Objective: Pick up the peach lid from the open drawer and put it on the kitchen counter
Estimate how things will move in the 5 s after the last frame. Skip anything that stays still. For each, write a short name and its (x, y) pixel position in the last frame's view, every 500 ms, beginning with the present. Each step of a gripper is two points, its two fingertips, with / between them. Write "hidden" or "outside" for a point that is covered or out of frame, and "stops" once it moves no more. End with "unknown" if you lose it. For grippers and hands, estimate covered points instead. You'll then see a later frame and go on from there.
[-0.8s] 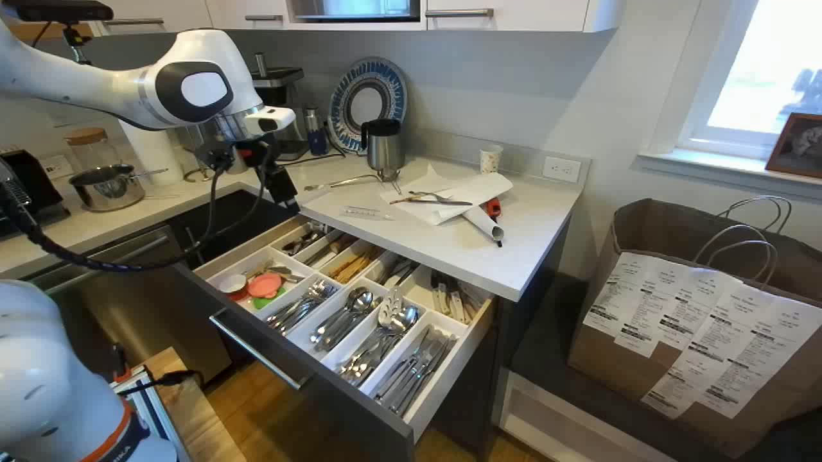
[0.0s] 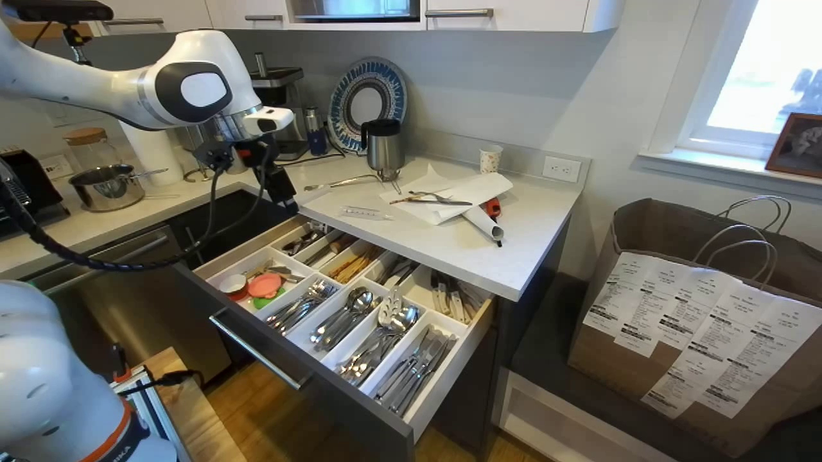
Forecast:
peach lid: (265, 285) (265, 285) (265, 285) (265, 285) (265, 285) (265, 285) (265, 285) (265, 285) (265, 285) (257, 276) (249, 266)
gripper: (295, 213)/(280, 204) (265, 229)/(242, 224) (267, 256)/(239, 252) (271, 258)/(243, 255) (276, 252)/(247, 249) (280, 270)/(250, 266) (286, 281)/(256, 278) (291, 286)/(262, 283) (287, 289)/(270, 287) (277, 283)/(273, 282) (265, 267)/(262, 266)

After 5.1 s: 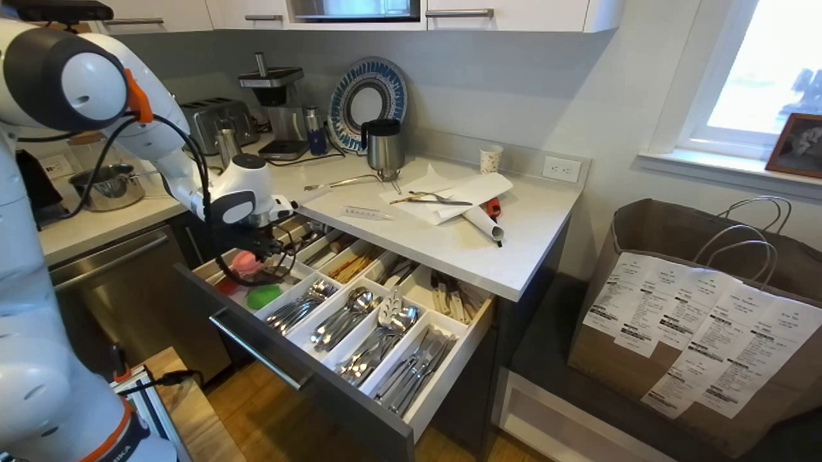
peach lid: (247, 263) (258, 228) hidden hidden (345, 184) (349, 184) (351, 190) stops
gripper: (264, 261)/(260, 260) (270, 227)/(267, 226) (277, 215)/(274, 214) (302, 185)/(299, 183) (344, 191)/(342, 188) (351, 193)/(350, 190) (350, 193)/(348, 188) (347, 191)/(338, 177) (334, 188)/(315, 176) (318, 185)/(293, 180) (308, 188)/(277, 186)

